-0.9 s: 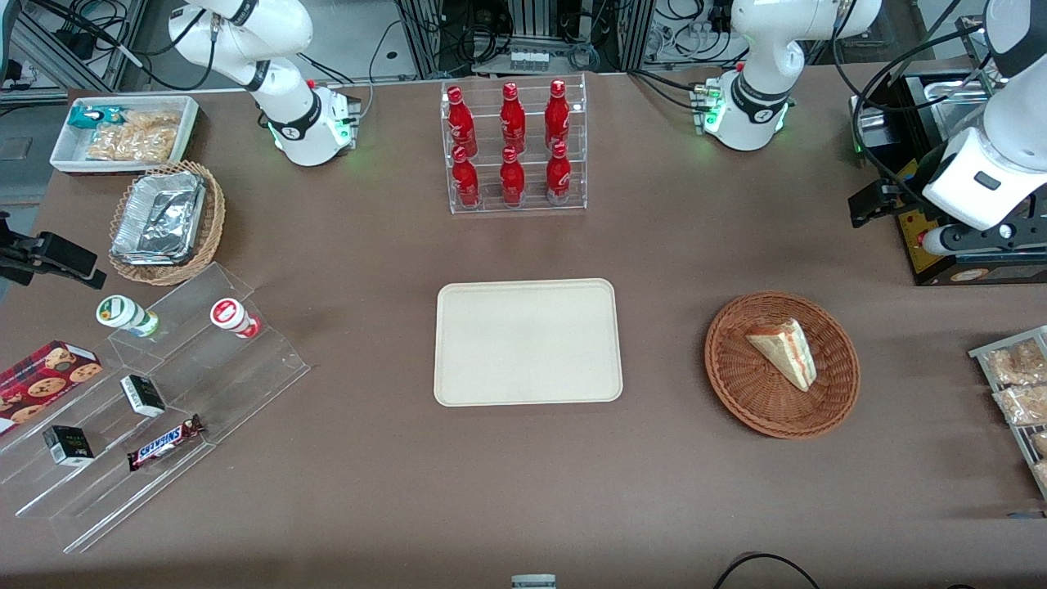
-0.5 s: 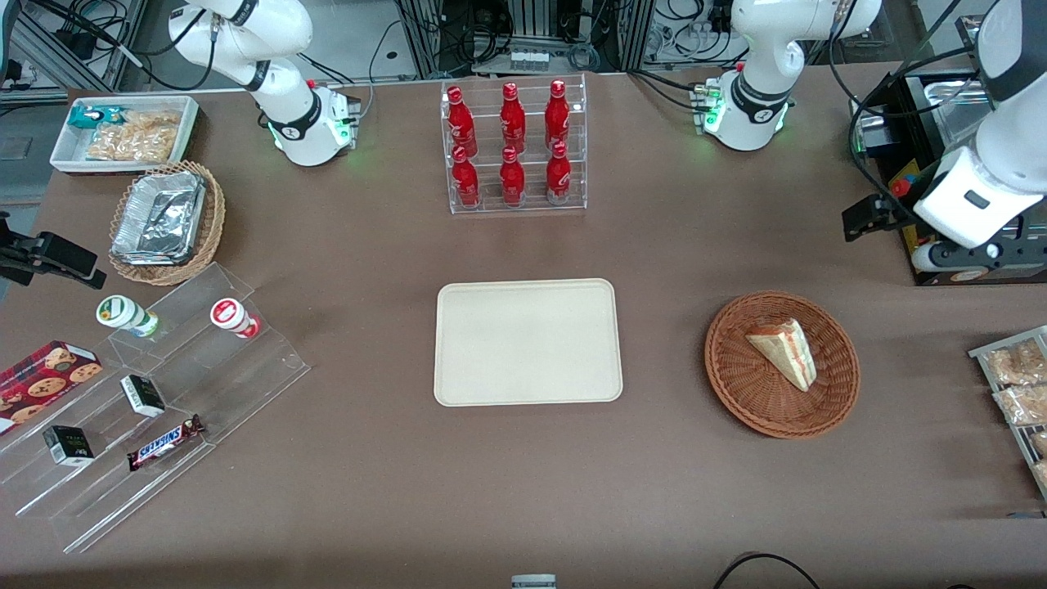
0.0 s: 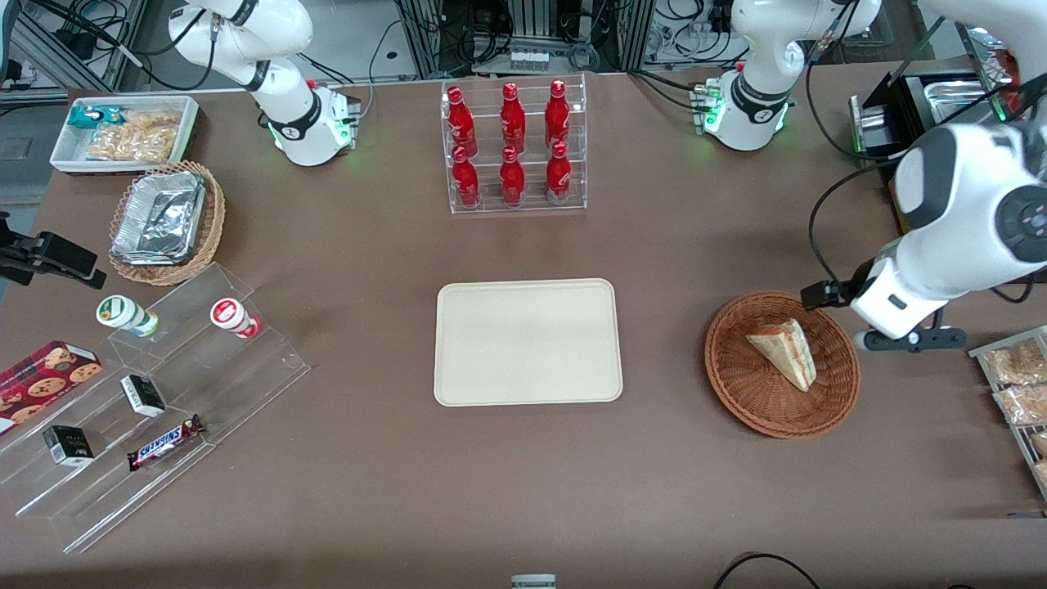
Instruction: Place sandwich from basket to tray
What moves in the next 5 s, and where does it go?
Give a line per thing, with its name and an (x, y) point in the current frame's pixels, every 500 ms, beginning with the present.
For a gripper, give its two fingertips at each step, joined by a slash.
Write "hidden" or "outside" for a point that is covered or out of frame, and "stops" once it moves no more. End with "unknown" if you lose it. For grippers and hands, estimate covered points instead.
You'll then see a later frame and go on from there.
wrapped triangular sandwich: (785, 352) (785, 352) (785, 352) (785, 354) (778, 359) (757, 362) (679, 358) hidden (537, 332) stops
gripper: (807, 308)/(862, 305) (787, 333)/(834, 327) (783, 346)/(819, 322) (774, 355)/(802, 326) (779, 347)/(790, 336) (757, 347)/(765, 343) (674, 344)/(682, 343) (589, 325)/(596, 325) (535, 316)/(542, 315) (532, 319)/(545, 317) (524, 321)/(569, 314)

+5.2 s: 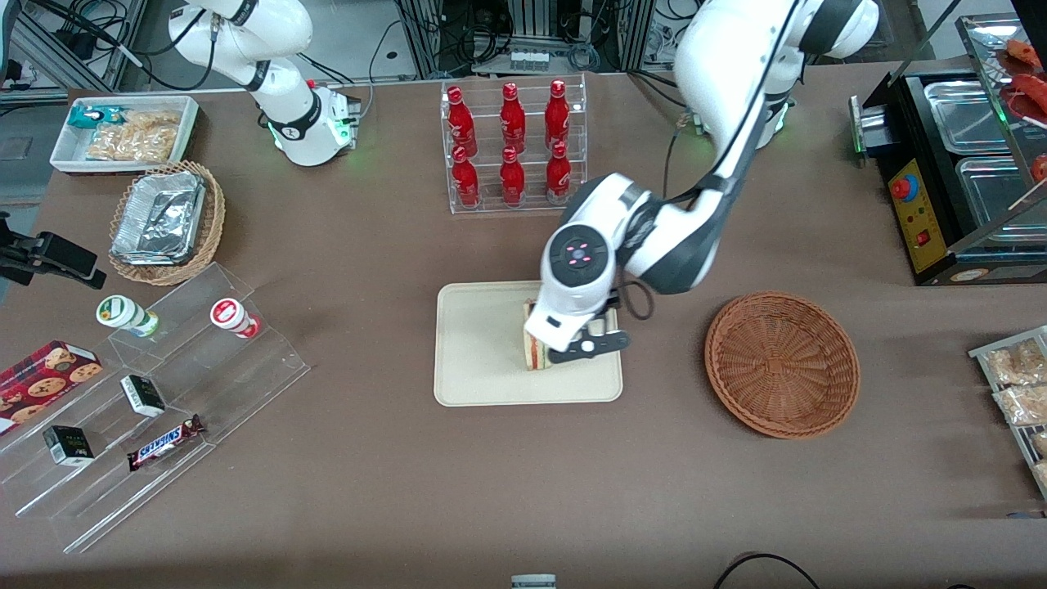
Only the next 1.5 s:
gripper: (554, 322)/(602, 310) (635, 329)/(682, 309) (679, 327)/(728, 304) (760, 284)/(816, 269)

